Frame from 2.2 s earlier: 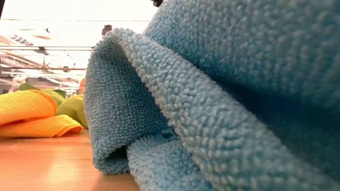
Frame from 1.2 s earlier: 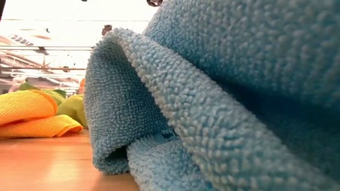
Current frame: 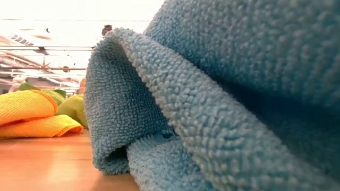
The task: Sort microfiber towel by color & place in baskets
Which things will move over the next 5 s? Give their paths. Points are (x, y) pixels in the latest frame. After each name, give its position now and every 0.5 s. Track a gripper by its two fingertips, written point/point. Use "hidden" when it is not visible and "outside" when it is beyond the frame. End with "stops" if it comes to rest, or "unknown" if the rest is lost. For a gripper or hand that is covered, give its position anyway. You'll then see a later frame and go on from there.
robot's left gripper: outside outside outside outside (186, 3)/(187, 3) (183, 4)/(183, 5) (182, 5)/(183, 5) (182, 5)/(183, 5) (183, 8)/(183, 8) outside outside
robot's right gripper: (214, 32)/(214, 32) (206, 29)/(206, 29) (203, 24)/(203, 26) (212, 29)/(212, 35) (215, 19)/(217, 31) (223, 17)/(226, 23) (231, 10)/(232, 17) (238, 15)/(238, 23) outside (206, 25)/(214, 26) (197, 28)/(199, 28)

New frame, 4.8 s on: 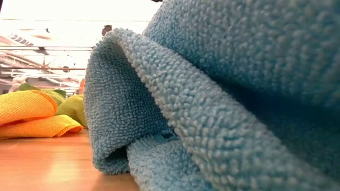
robot's right gripper: (195, 27)/(202, 27) (194, 26)/(195, 26) (194, 30)/(195, 30) (218, 21)/(218, 21) (249, 2)/(249, 3) (253, 4)/(253, 4) outside outside outside outside outside

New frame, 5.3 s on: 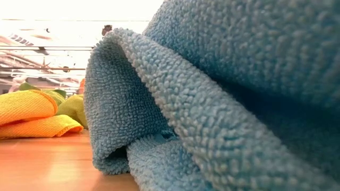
blue microfiber towel: (223, 98) (223, 98) (223, 98) (223, 98) (223, 98) (223, 98) (223, 98) (224, 111) (224, 135) (218, 107) (204, 34)
robot's left gripper: outside outside outside outside outside outside (212, 18)/outside (204, 54)/(213, 25) (203, 147)/(203, 158) (182, 82)/(182, 81) (181, 14)/(182, 14)
robot's right gripper: outside outside outside outside outside outside/(323, 29) outside/(310, 29) outside/(310, 29) outside/(309, 28) (339, 6)/(309, 28) (290, 3)/(275, 16)

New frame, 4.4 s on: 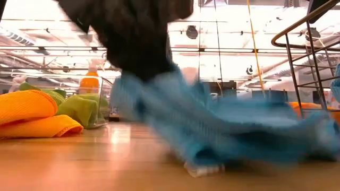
blue microfiber towel: (220, 122) (206, 49) (193, 17) (198, 8) (201, 5) (197, 6) (196, 6) (193, 6) (196, 6) (196, 8) (195, 11)
robot's left gripper: (188, 105)/(188, 104) (179, 21)/(180, 20) outside outside outside outside outside outside outside outside outside
robot's right gripper: (339, 6)/(309, 28) (312, 6)/(289, 23) outside outside/(222, 5) outside outside/(195, 4) outside/(195, 1) outside outside (206, 2)/(206, 3) (205, 6)/(205, 6)

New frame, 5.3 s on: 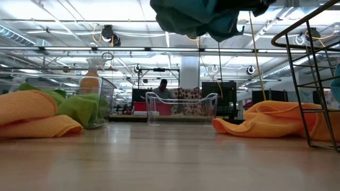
blue microfiber towel: (195, 15) (198, 16) (195, 13) (202, 7) (205, 5) (211, 2) hidden hidden hidden hidden hidden
robot's right gripper: (208, 15)/(209, 15) (210, 16)/(210, 17) (206, 7)/(206, 7) outside/(204, 0) outside outside outside outside outside outside outside

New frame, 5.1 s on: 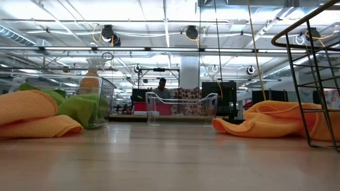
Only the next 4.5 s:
orange microfiber towel: (32, 117) (32, 117) (32, 117) (32, 117) (32, 116) (32, 115) (32, 114) (72, 85) (111, 55) (151, 25)
robot's left gripper: outside outside outside (131, 24)/(126, 18) (58, 54)/(39, 48) outside outside (16, 80)/(13, 80) (113, 2)/(113, 2) outside

